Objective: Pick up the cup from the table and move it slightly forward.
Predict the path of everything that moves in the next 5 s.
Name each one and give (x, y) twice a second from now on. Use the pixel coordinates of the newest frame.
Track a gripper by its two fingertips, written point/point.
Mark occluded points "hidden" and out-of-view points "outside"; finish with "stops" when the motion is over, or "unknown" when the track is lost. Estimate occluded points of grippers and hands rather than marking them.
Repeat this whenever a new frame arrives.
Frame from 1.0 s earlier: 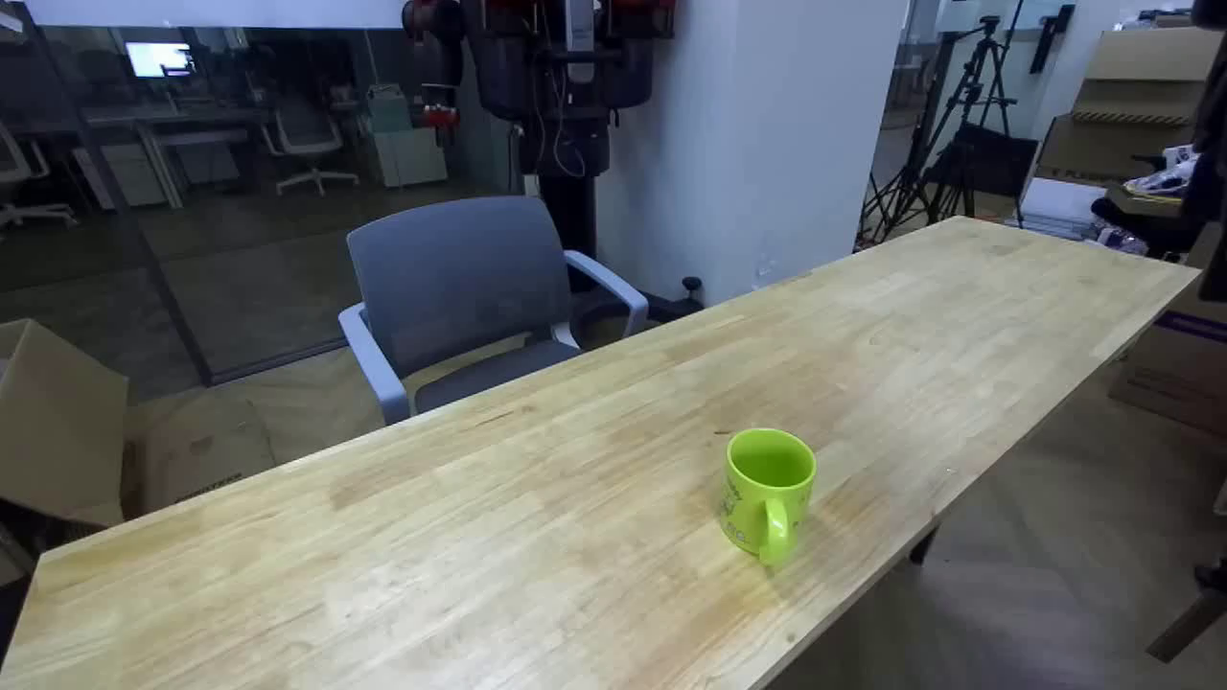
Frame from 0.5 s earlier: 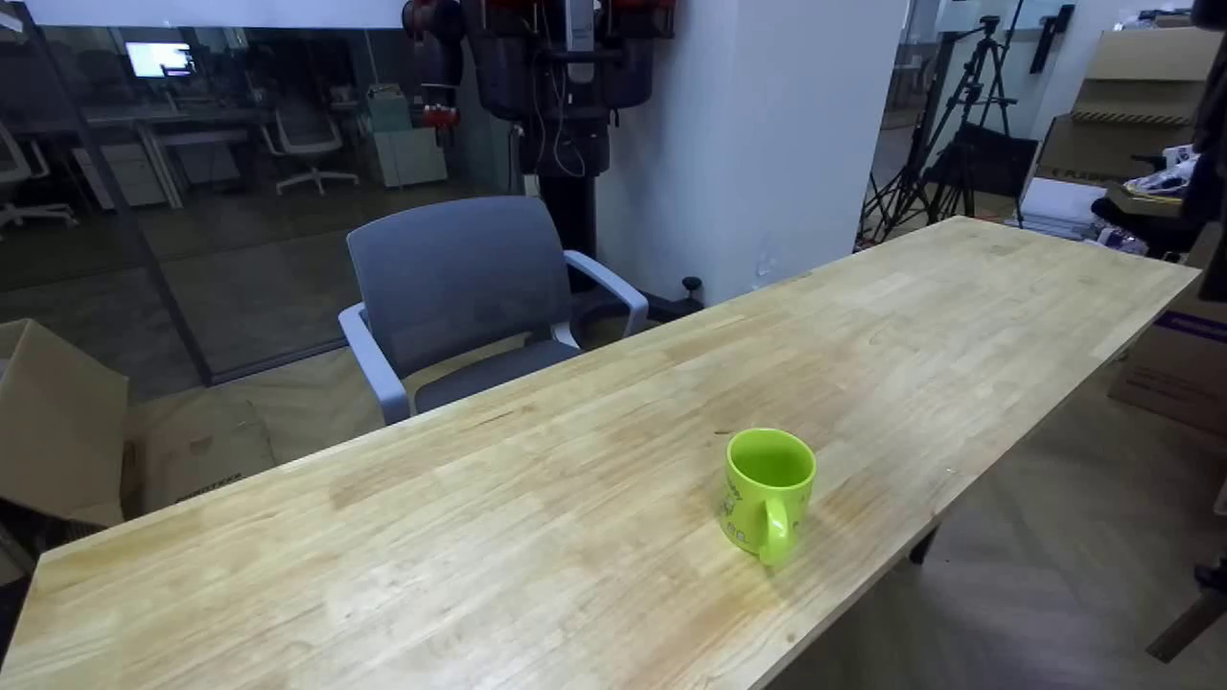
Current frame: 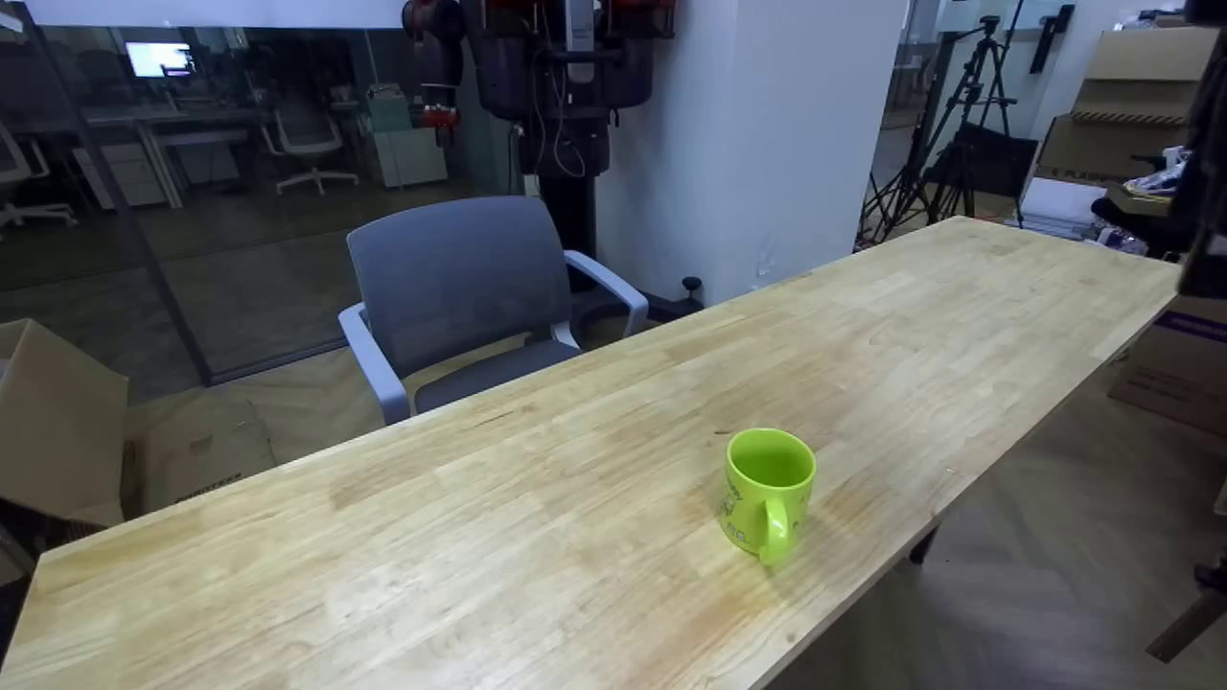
gripper: (1187, 212)/(1200, 284) (1024, 144)/(984, 183) (944, 222)/(919, 256) (928, 239)/(909, 279) (846, 281)/(850, 331) (818, 307)/(832, 359) (798, 349)/(819, 407) (793, 392)/(819, 454) (795, 398)/(820, 461) (785, 384)/(804, 440) (754, 393)/(772, 447)

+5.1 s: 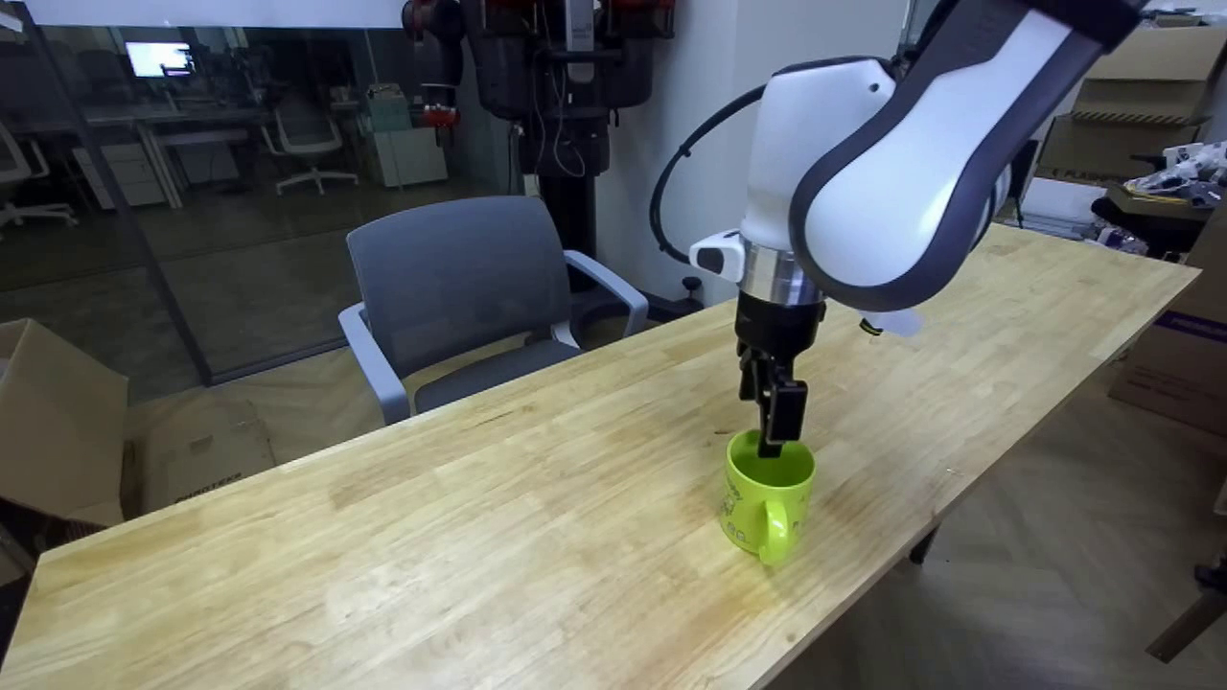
lime green mug: (767, 495) (765, 495) (755, 486) (753, 484) (756, 467) (768, 417) (764, 392) (751, 394) stops
gripper: (748, 399)/(767, 453) (740, 426)/(751, 457) (742, 445)/(744, 451) (741, 445)/(743, 450) (749, 436)/(750, 441) (775, 384)/(774, 388) (779, 367)/(777, 370) (766, 372)/(764, 375) stops

